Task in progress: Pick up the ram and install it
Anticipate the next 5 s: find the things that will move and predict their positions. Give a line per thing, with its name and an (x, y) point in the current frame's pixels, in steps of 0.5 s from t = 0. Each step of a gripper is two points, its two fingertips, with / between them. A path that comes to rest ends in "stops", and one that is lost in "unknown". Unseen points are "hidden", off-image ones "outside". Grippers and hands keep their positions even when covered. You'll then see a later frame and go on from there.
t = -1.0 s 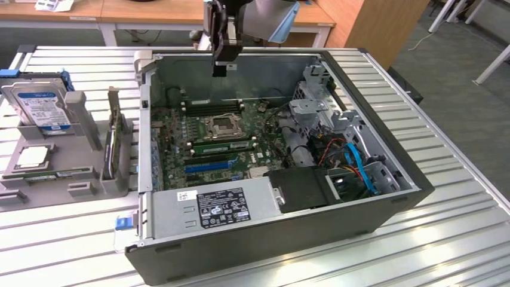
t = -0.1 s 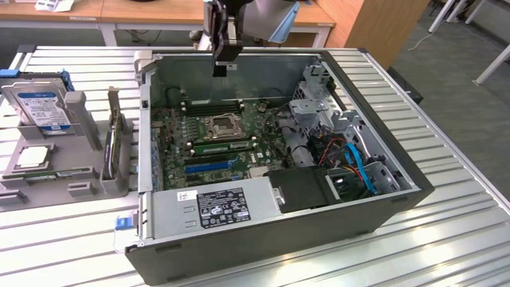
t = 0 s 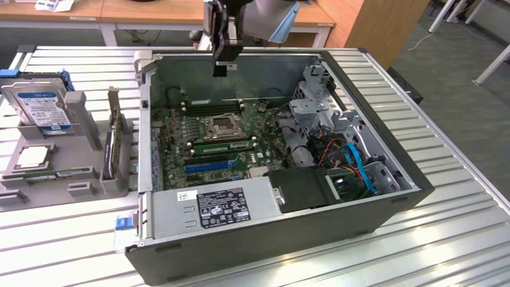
robot gripper: (220, 77)/(218, 68) (223, 77)/(221, 68) (227, 77)/(225, 68) (232, 77)/(229, 68) (235, 77)/(232, 68) (237, 77)/(234, 68) (236, 79)/(234, 70) (236, 82)/(234, 73) (236, 84)/(233, 75) (235, 87)/(233, 78) (235, 89)/(233, 81)

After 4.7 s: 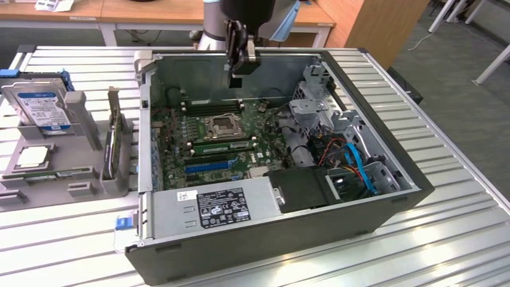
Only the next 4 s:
robot gripper: (235, 88)/(233, 79) (235, 91)/(232, 82) (235, 94)/(232, 85) (234, 97)/(232, 88) (234, 100)/(232, 91) (233, 103)/(231, 94) stops

